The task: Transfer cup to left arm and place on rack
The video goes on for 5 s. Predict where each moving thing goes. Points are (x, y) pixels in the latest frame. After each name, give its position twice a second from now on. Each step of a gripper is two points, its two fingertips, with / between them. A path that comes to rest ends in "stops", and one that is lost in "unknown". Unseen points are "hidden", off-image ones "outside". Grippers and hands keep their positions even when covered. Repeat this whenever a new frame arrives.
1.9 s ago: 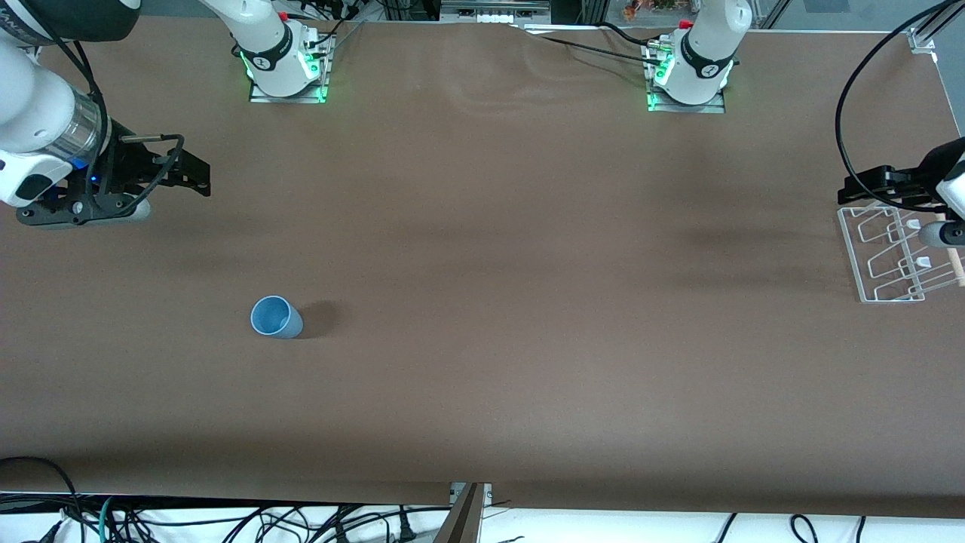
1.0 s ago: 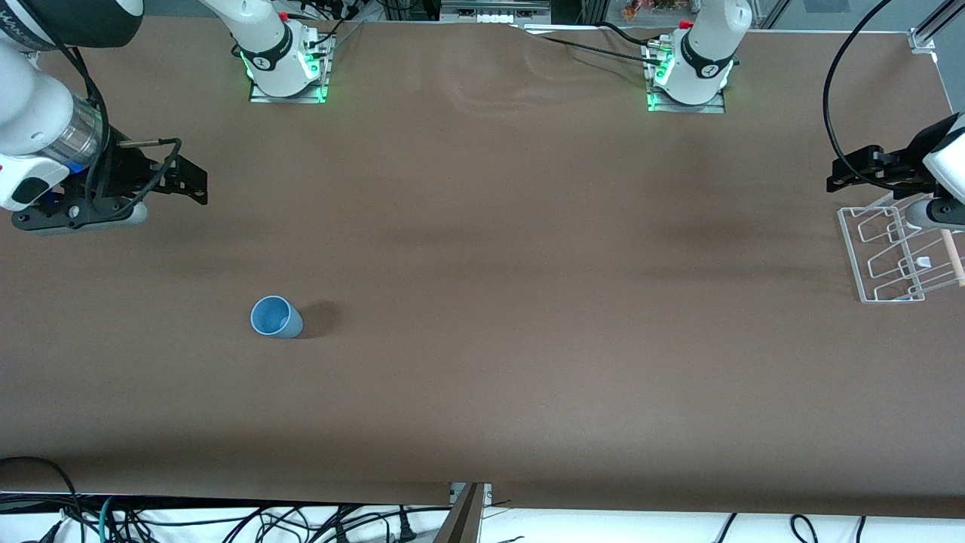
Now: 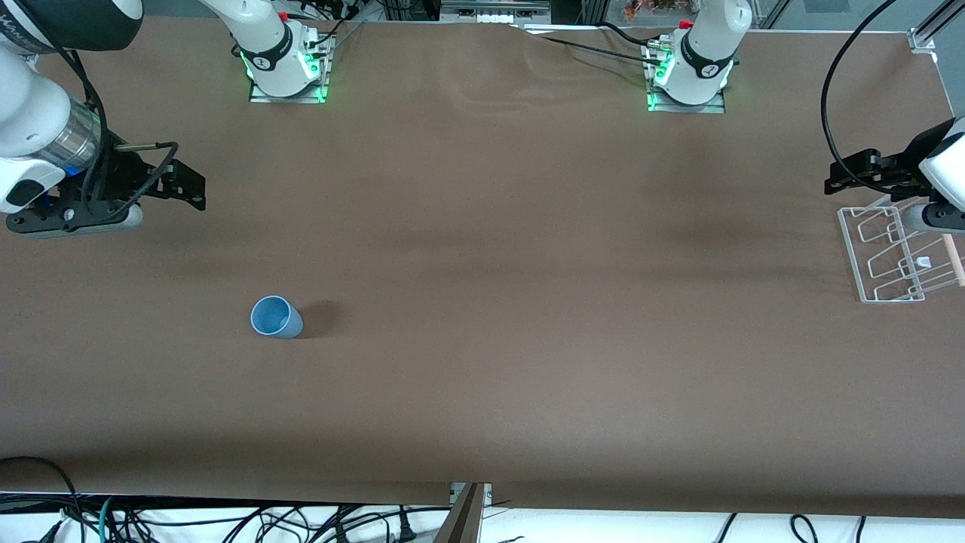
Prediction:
blue plastic cup: (276, 317) (276, 317) (276, 317) (276, 317) (277, 316) (278, 314) (279, 312) (287, 301) (345, 272) (442, 248) (544, 225)
robot's left gripper: (829, 187)/(889, 193) (828, 187)/(889, 193) (826, 187)/(887, 193) (821, 186)/(880, 202) (811, 181)/(862, 213) (791, 199)/(826, 245) (763, 213)/(788, 262) (752, 222)/(773, 272) (732, 222)/(747, 275) (703, 222)/(712, 275) (659, 209)/(660, 263)
robot's right gripper: (140, 211)/(200, 205) (141, 211)/(201, 205) (174, 233)/(228, 227) (217, 300)/(263, 290) (227, 323)/(269, 311) (239, 322)/(270, 313) (259, 317)/(262, 316) (269, 306)/(270, 306) (326, 269)/(328, 269) (424, 220)/(426, 221) (530, 211)/(532, 213)

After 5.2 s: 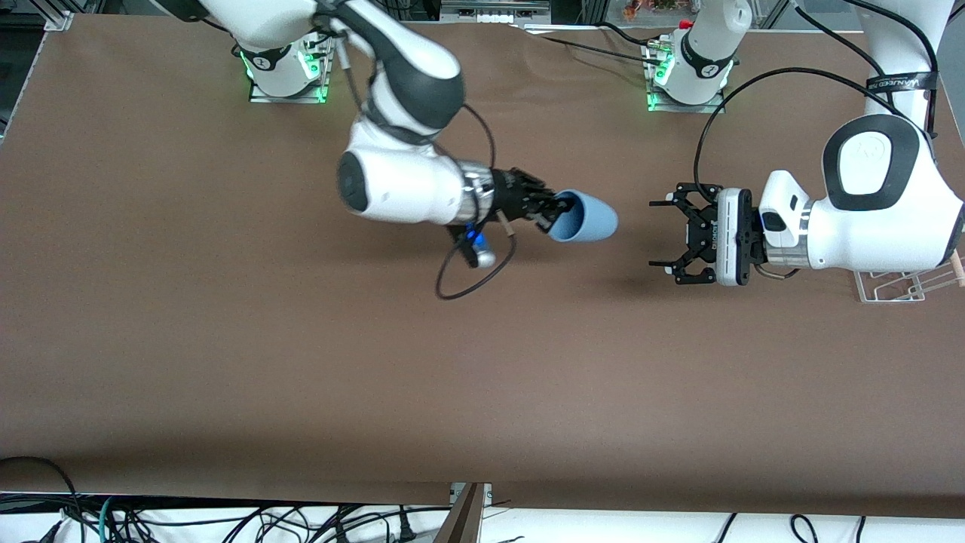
blue plastic cup: (582, 217) (619, 200) (621, 203) (620, 205) (618, 206) (617, 205) (623, 204) (684, 213) (783, 224) (886, 228) (957, 232)
robot's left gripper: (651, 205)/(651, 259) (644, 200)/(640, 252) (655, 187)/(648, 238) (648, 180)/(640, 231) (631, 184)/(624, 234) (620, 195)/(616, 231) (620, 194)/(616, 230) (675, 201)/(672, 236) (800, 208)/(800, 243) (934, 208)/(940, 243) outside
robot's right gripper: (571, 201)/(572, 203) (607, 186)/(609, 187) (611, 188)/(613, 190) (611, 188)/(612, 190) (608, 191)/(610, 193) (607, 188)/(610, 194) (587, 182)/(607, 215) (509, 191)/(535, 232) (378, 167)/(418, 192) (228, 179)/(276, 181) (173, 188)/(230, 181)

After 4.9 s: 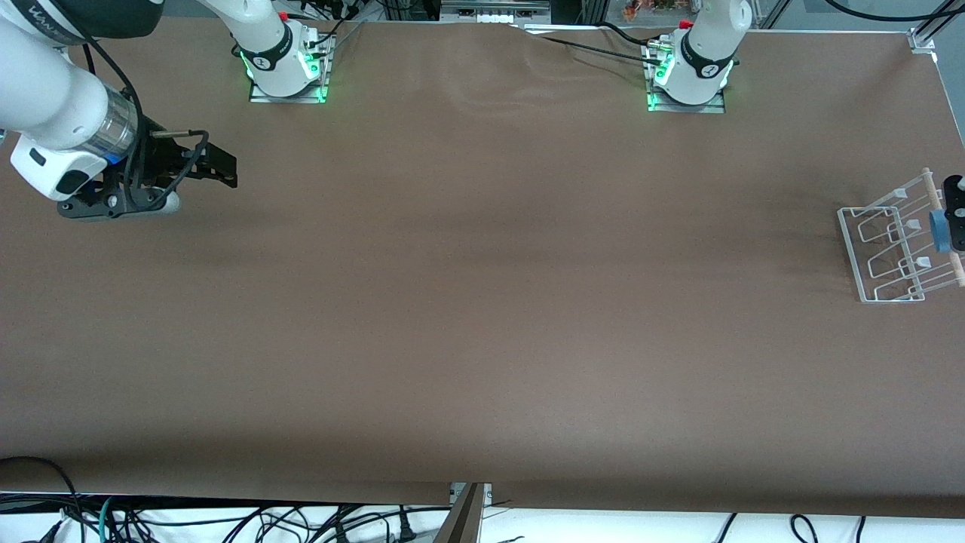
blue plastic cup: (956, 229) (960, 241) (937, 253) (934, 245) (932, 235) (923, 230) (900, 234) (890, 237) stops
robot's left gripper: outside outside outside outside outside outside outside outside outside (947, 188)/outside (892, 186)/(958, 202)
robot's right gripper: (177, 187)/(233, 182) (160, 193)/(218, 185) (142, 198)/(202, 190) (142, 202)/(202, 195) (145, 209)/(204, 202) stops

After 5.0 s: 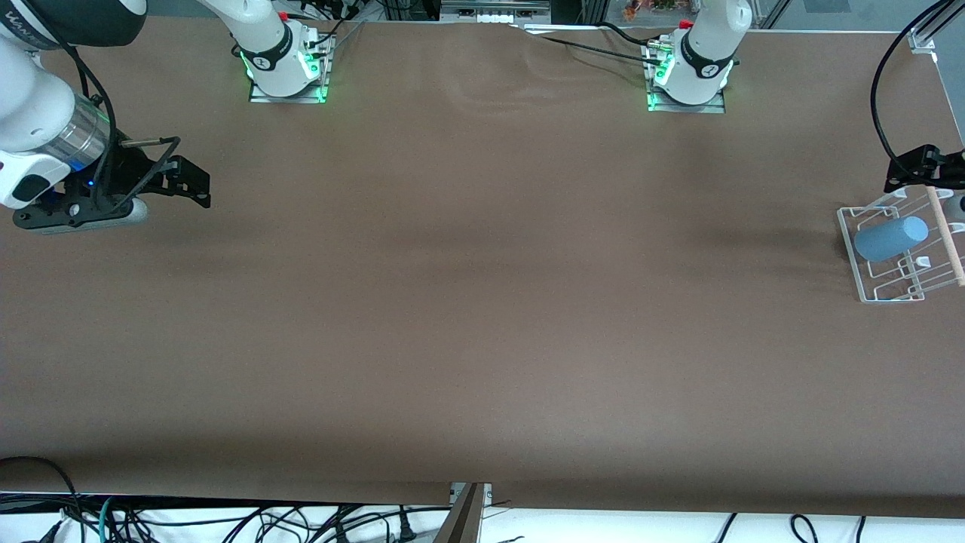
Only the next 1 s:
robot's left gripper: (889, 186)/(955, 201) (853, 180)/(912, 178) (846, 168)/(907, 167)

